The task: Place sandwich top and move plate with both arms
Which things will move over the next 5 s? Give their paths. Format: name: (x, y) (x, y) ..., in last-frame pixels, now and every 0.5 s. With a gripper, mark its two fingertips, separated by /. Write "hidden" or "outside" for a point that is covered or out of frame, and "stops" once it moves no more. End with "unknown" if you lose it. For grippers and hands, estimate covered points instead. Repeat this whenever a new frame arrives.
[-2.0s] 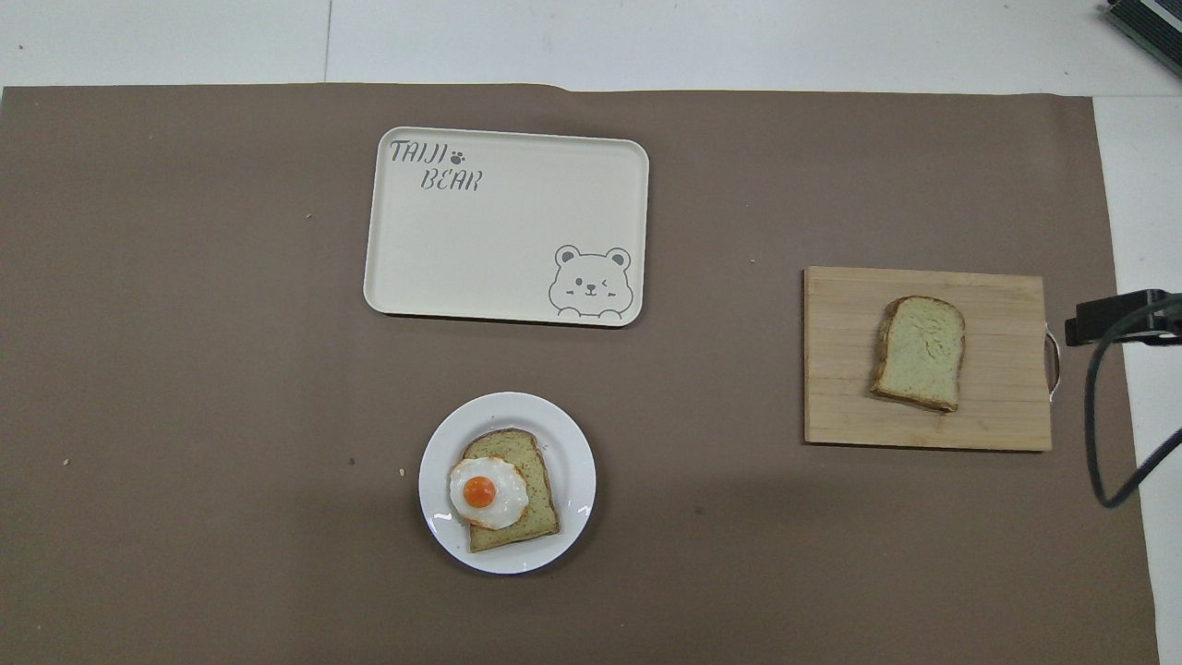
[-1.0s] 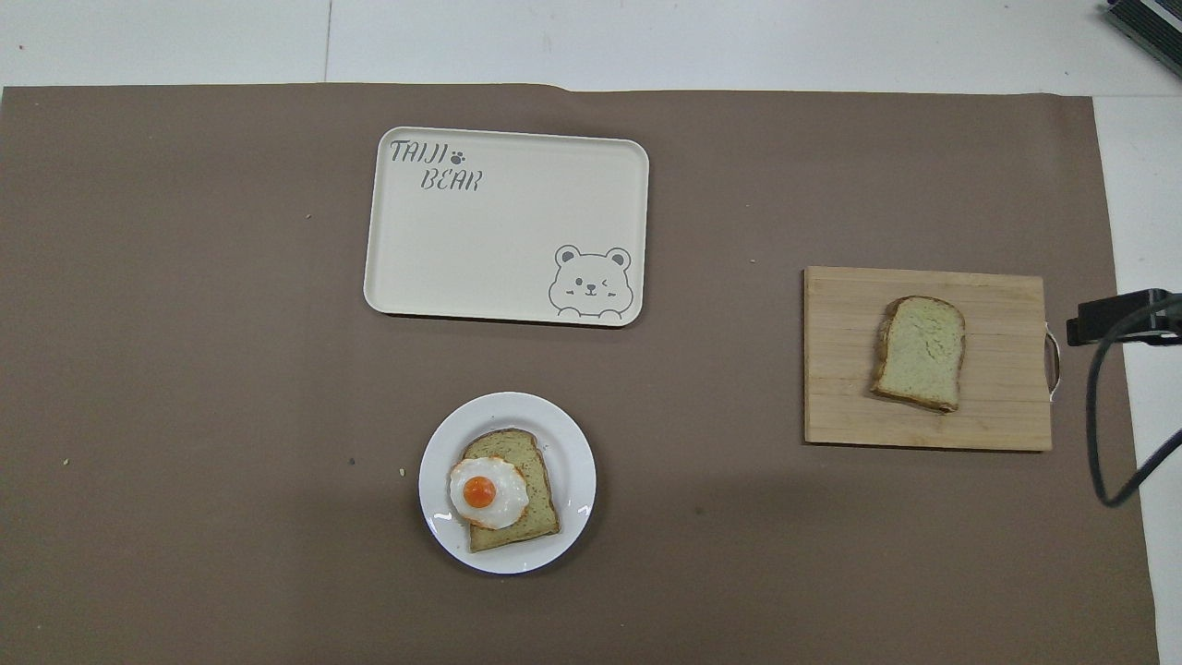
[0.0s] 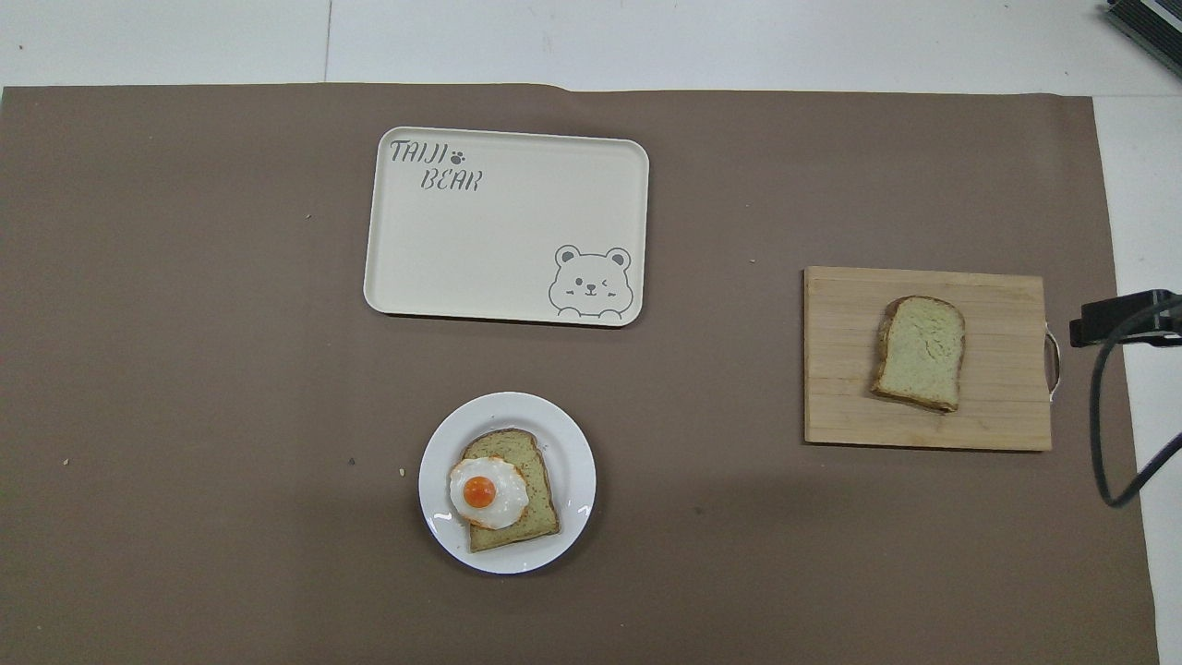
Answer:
robot's right gripper: outside/(1080, 334) outside/(1080, 334) outside/(1080, 334) outside/(1081, 334) outside/(1080, 336) (1146, 342)/(1049, 333) (1091, 326)/(1005, 325) (1039, 299)/(970, 299) (988, 319)/(927, 317) (992, 348)/(934, 346) (974, 353)/(926, 349)

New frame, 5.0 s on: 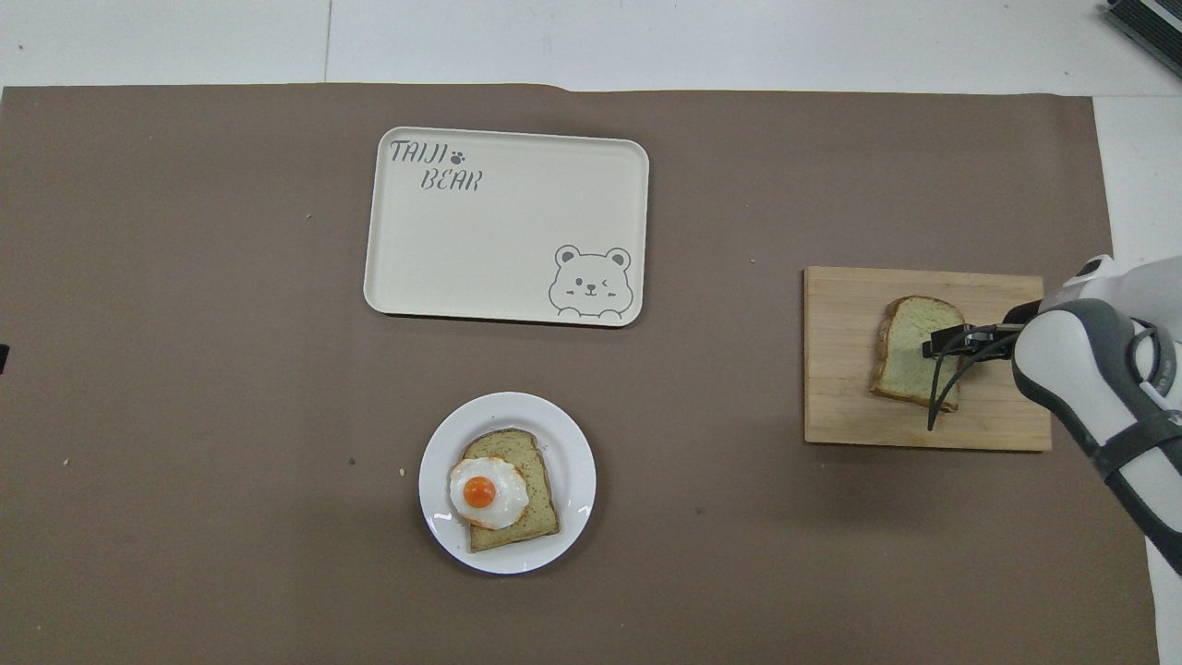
plain bread slice: (920, 353) (914, 351) (901, 345) (887, 331) (857, 336) (750, 361) (636, 396) (552, 443) (504, 477) stops
robot's right gripper: (977, 353)/(925, 349) (956, 351)/(940, 349) (938, 341)/(934, 341) (927, 321)/(923, 321) (896, 323)/(892, 324) (796, 350)/(791, 350) (646, 388)/(641, 388) (592, 427)/(587, 428) (537, 473)/(532, 474) (539, 476)/(533, 477) (592, 434)/(537, 441)

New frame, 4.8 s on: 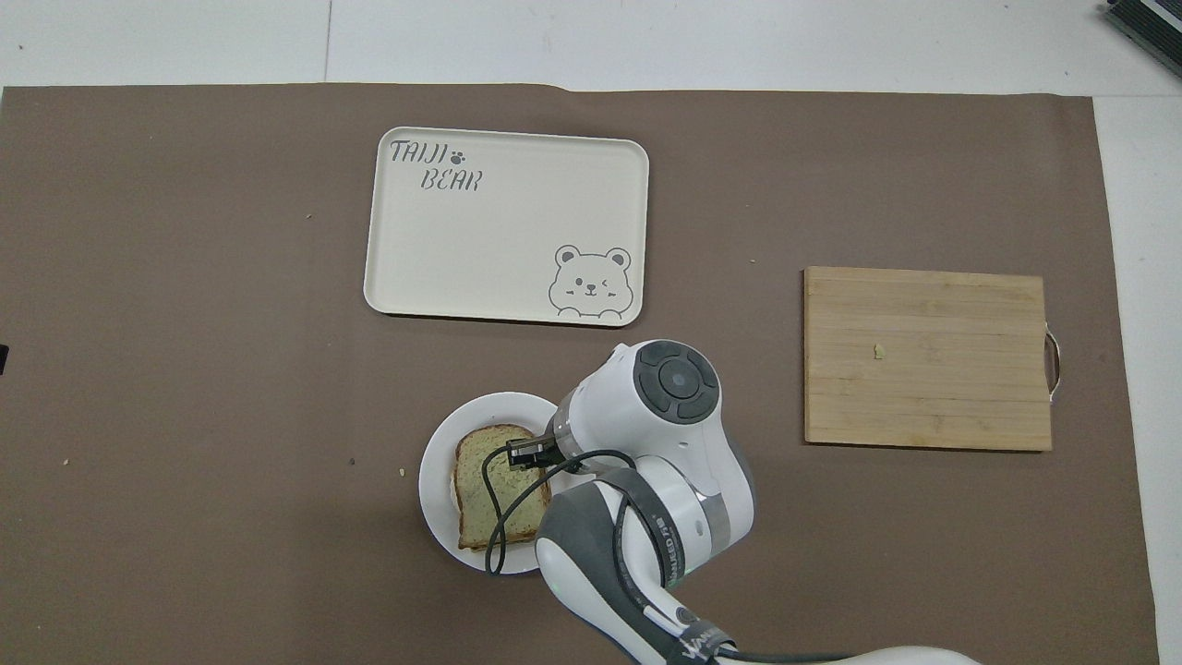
robot's left gripper: outside (5, 370)/outside (90, 420)/outside (214, 434)/(142, 429) (322, 443)/(263, 442) (393, 462)/(342, 461) (413, 476)/(377, 472) (431, 475)/(405, 471) (439, 486)/(421, 482) (452, 488)/(440, 485) (452, 489)/(451, 489)
robot's right gripper: (563, 457)/(527, 463) (667, 374)/(597, 389) (757, 328)/(679, 339) (841, 300)/(759, 301) (973, 302)/(884, 289) (1071, 320)/(974, 303) outside/(1086, 313) (1178, 332)/(1070, 319) stops

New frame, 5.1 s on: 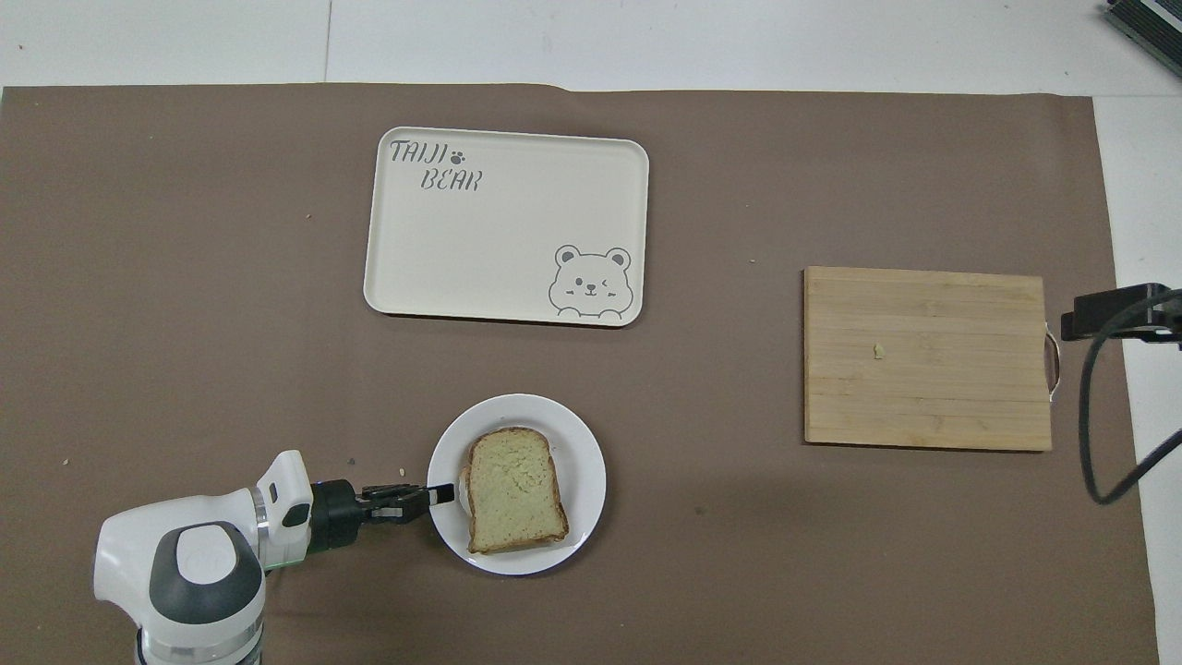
plain bread slice: (515, 490) (508, 439) (492, 317) (489, 235) (508, 208) (522, 203) (532, 204) stops
round white plate: (517, 484) (509, 433) (494, 317) (490, 237) (507, 210) (522, 204) (531, 204) stops
bread slice with egg: (519, 493) (511, 443) (495, 328) (492, 248) (510, 220) (525, 215) (536, 215) stops
robot's left gripper: (452, 488)/(451, 488) (443, 443)/(442, 443) (438, 340)/(437, 341) (415, 242)/(414, 243) (455, 219)/(453, 220) (458, 212)/(456, 213) (480, 220)/(440, 225) (401, 218)/(336, 211) (264, 229)/(171, 206) (95, 332)/outside outside

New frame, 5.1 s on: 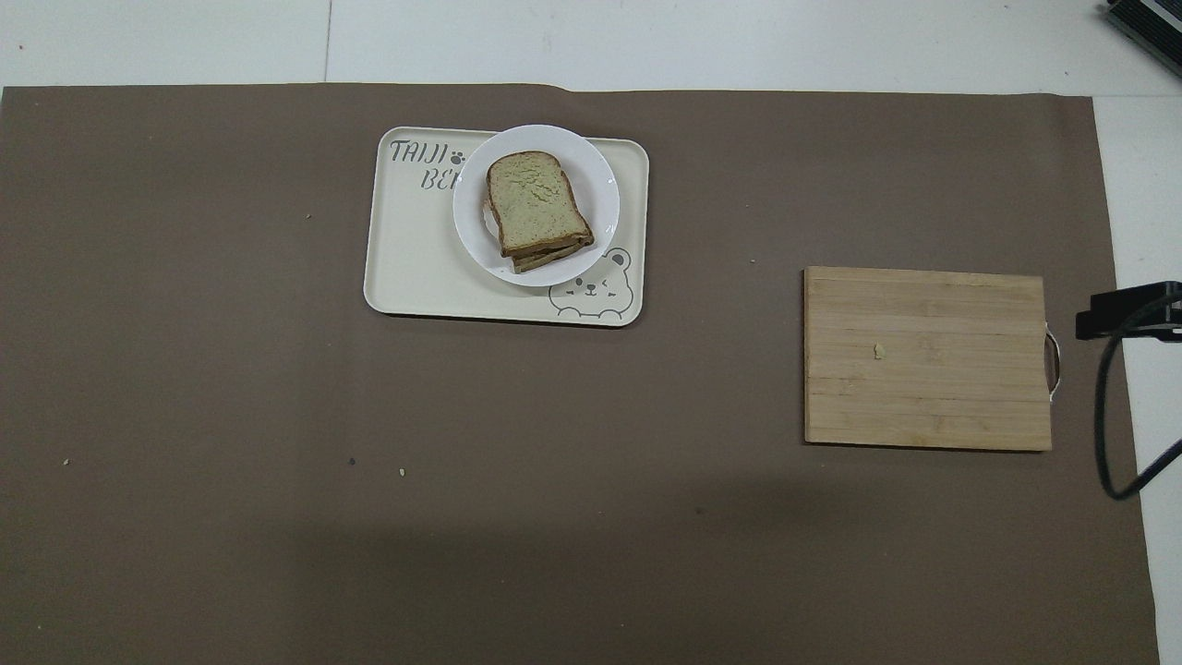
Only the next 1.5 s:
robot's right gripper: outside/(1086, 326) outside/(1090, 328) (1176, 339)/(1066, 331) (1173, 338)/(1062, 334)

